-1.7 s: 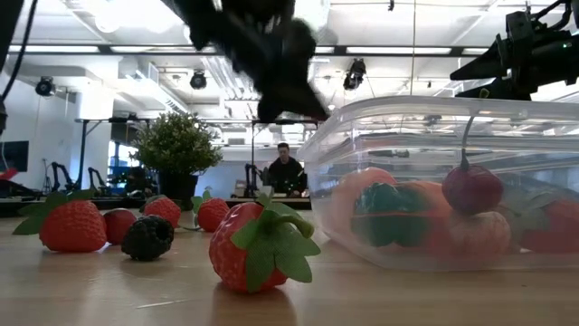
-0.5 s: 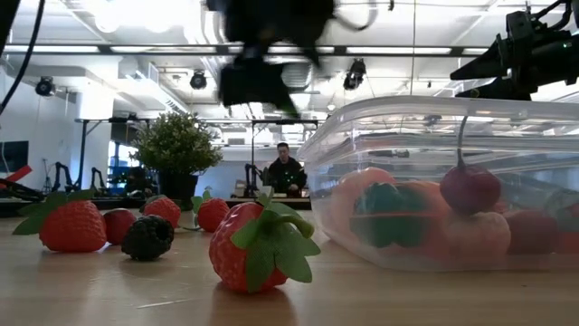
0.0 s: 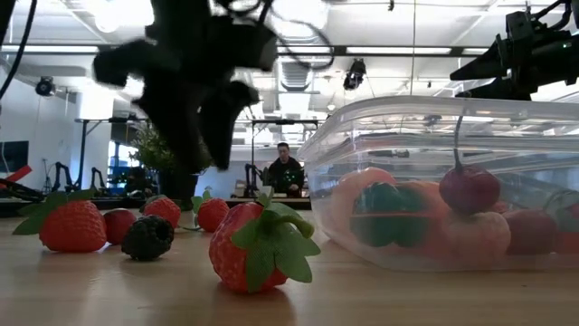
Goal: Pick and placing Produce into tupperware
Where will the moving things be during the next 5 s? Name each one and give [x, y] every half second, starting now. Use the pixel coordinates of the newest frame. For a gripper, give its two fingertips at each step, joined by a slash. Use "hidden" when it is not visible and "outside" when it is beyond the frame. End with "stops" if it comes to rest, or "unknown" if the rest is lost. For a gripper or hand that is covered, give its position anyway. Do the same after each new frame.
small red strawberry: [212, 213] [212, 213] [213, 213] [214, 214] [246, 163] [335, 39] [414, 75] hidden hidden hidden hidden
robot's left gripper: [231, 161]/[210, 165] [244, 182]/[221, 189] [242, 206]/[215, 217] [237, 213]/[218, 222] [255, 186]/[241, 193] [339, 28]/[328, 12] [435, 53]/[441, 29] [330, 95]/[341, 73] [226, 155]/[258, 149] [207, 200]/[244, 199] [205, 216]/[244, 216]

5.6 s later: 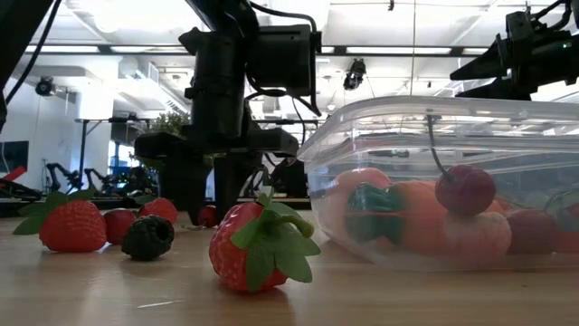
red cherry: [209, 216] [279, 153] [371, 49] hidden hidden hidden hidden hidden hidden hidden hidden
small red strawberry: [158, 213] [158, 213] [158, 213] [158, 213] [158, 213] [158, 213] [158, 213] [160, 214] [185, 198] [318, 77] [413, 97]
robot's left gripper: [209, 224]/[230, 224] [248, 191]/[257, 189] [391, 17]/outside [373, 41]/outside [159, 129]/[142, 121] [172, 188]/[144, 192] [192, 207]/[165, 214] [184, 218]/[157, 226] [188, 215]/[171, 220] [320, 83]/[315, 76] [403, 95]/[401, 87]

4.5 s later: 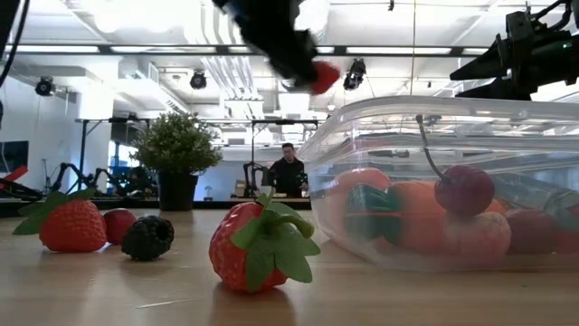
small red strawberry: [318, 77] [413, 97] hidden hidden hidden hidden hidden hidden hidden hidden hidden
clear plastic container: [449, 182] [449, 182] [446, 166] [443, 158] [442, 177] [441, 185] stops
robot's left gripper: [320, 83]/[315, 76] [403, 95]/[401, 87] [387, 146]/[392, 134] [357, 164]/[365, 151] [353, 140]/[358, 125] [336, 145]/[340, 118] [293, 61]/[243, 51] [320, 67]/[289, 36] [228, 88]/[129, 48] [260, 126]/[167, 112] [301, 164]/[228, 171]

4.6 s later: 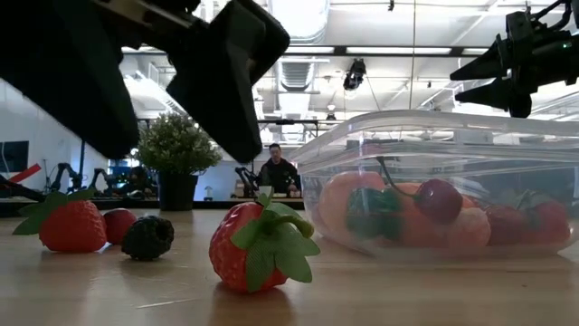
large leafy strawberry: [261, 246] [264, 245] [268, 244] [276, 243] [290, 241] [289, 242] [289, 243] [292, 242] [297, 241] [302, 239] [303, 238]
robot's left gripper: [271, 122]/[179, 106] [310, 161]/[250, 169] [322, 162]/[267, 174] [322, 186]/[275, 207] [325, 192]/[274, 211] [336, 177]/[271, 199] [325, 193]/[264, 212] [323, 195]/[285, 208] [326, 195]/[291, 208] [329, 196]/[297, 208] [325, 201]/[293, 213]

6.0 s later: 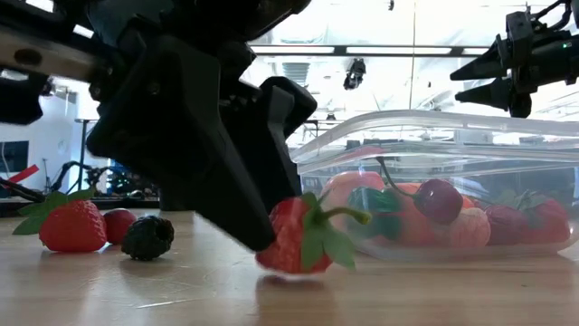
large leafy strawberry: [302, 235] [313, 92] [404, 107] [403, 168] [403, 193] stops
robot's left gripper: [322, 197]/[301, 202] [322, 82]/[306, 72] [395, 81]/[397, 78] [383, 118]/[402, 112] [203, 136]/[126, 130] [203, 173]/[142, 180] [199, 204]/[134, 214] [196, 225]/[135, 240] [191, 233]/[129, 246] [186, 229]/[157, 233] [188, 231]/[169, 233]

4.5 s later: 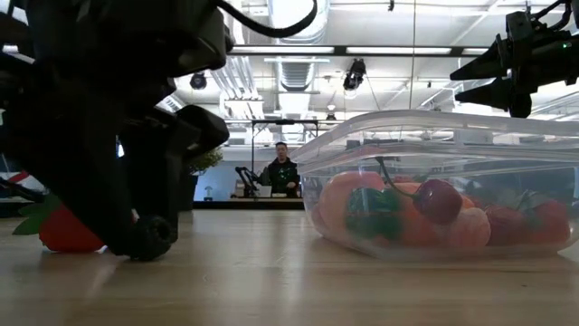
blackberry: [148, 238] [153, 237] [190, 180] [339, 103] [407, 179] [402, 186] stops
red cherry: [119, 226] [119, 226] [119, 226] [119, 226] [119, 226] [119, 226] [119, 226] [119, 226] [119, 226] [158, 193] [336, 176]
robot's left gripper: [186, 229]/[157, 233] [188, 231]/[169, 233] [221, 180]/[204, 176] [371, 22]/[370, 6] [395, 121]/[401, 105] [268, 92]/[241, 66] [139, 220]/[138, 216] [128, 228]/[138, 223] [140, 229]/[146, 227] [170, 202]/[175, 197] outside

